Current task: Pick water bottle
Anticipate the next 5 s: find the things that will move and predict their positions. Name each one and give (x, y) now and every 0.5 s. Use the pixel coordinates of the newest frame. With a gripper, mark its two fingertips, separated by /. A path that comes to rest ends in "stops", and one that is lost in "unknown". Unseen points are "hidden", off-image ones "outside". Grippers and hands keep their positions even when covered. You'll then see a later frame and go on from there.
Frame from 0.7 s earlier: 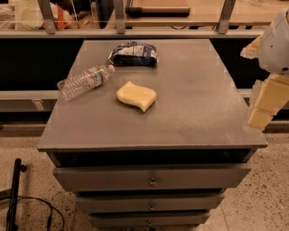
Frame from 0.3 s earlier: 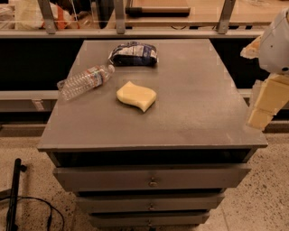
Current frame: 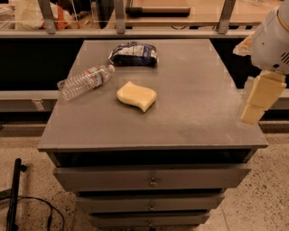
robot gripper: (245, 126)/(234, 51) (212, 112)/(203, 47) (182, 98)/(175, 43) (157, 90)/(155, 42) (148, 87)/(149, 41) (140, 87)/(143, 40) (127, 84)/(130, 40) (112, 83)/(110, 43) (97, 86)/(86, 51) (88, 83)/(72, 45) (84, 81)/(61, 41)

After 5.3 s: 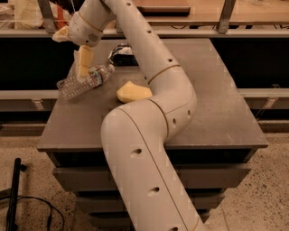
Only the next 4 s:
clear plastic water bottle: (86, 82) (86, 82) (86, 82) (86, 82) (86, 82) (86, 82) (88, 84) (92, 87) (96, 91)
robot gripper: (81, 80)/(53, 38) (83, 78)/(54, 36) (93, 77)/(63, 35) (101, 78)/(71, 38) (107, 81)/(77, 45) (106, 86)/(81, 57) (106, 89)/(86, 65) (105, 91)/(91, 72) (105, 92)/(96, 78)

